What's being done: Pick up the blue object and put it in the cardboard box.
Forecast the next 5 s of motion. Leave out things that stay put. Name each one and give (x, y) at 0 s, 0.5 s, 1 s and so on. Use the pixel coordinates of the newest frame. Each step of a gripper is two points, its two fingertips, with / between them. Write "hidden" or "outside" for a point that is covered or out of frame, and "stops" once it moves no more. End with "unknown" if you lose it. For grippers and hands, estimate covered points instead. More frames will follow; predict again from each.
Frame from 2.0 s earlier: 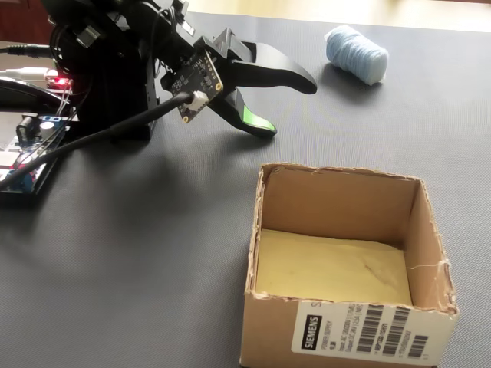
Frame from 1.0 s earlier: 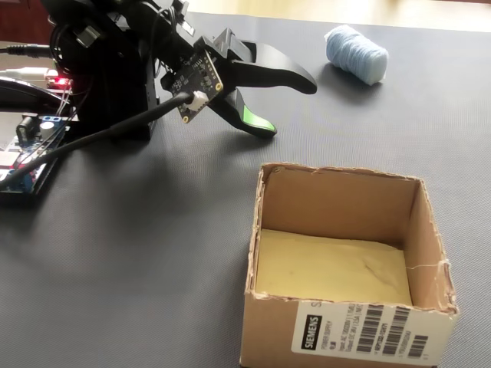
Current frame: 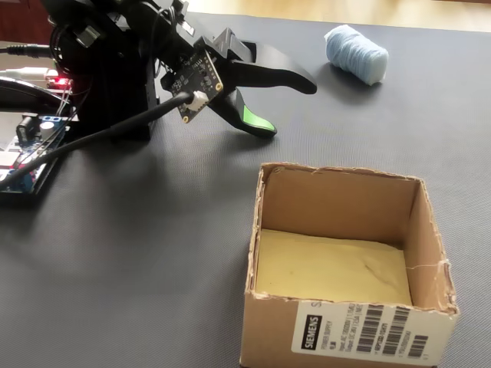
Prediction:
light blue yarn spool: (357, 54) (357, 54) (357, 54) (357, 54) (357, 54) (357, 54) (357, 54) (360, 54) (366, 54) (367, 55) (365, 58)
black robot gripper: (274, 133)/(314, 90) (274, 133)/(314, 90) (274, 133)/(314, 90) (272, 117)/(309, 71) (261, 97)/(290, 49) (252, 90)/(284, 41) (298, 57)/(334, 16) (323, 64)/(362, 29) (334, 70)/(373, 37) (340, 71)/(376, 41) (342, 72)/(377, 44)

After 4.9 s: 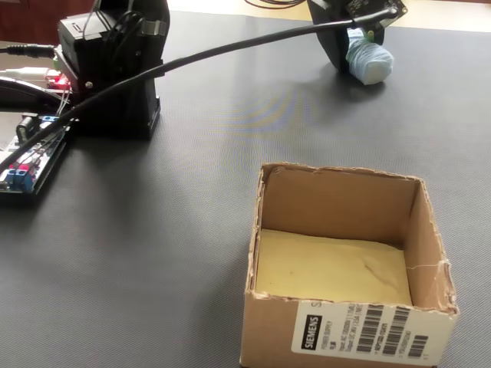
light blue yarn spool: (368, 57) (354, 61) (349, 41) (345, 62) (342, 86) (342, 134) (345, 245) (345, 300) stops
black robot gripper: (344, 72)/(379, 44) (331, 72)/(367, 43) (336, 57)/(372, 25) (324, 74)/(368, 47) (315, 94)/(363, 75) (321, 136)/(364, 130) (337, 174)/(374, 164) (350, 146)/(387, 110) (343, 113)/(379, 61) (325, 114)/(357, 64) (295, 130)/(328, 86)

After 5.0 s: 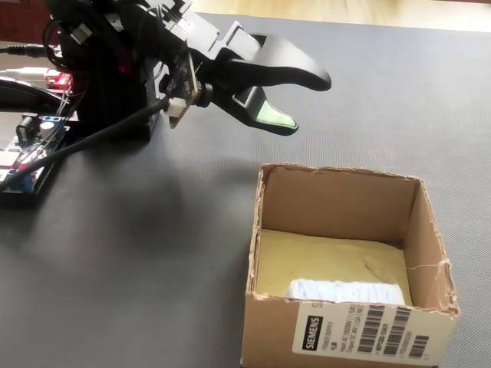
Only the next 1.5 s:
black robot gripper: (295, 130)/(328, 86) (273, 143)/(312, 108) stops

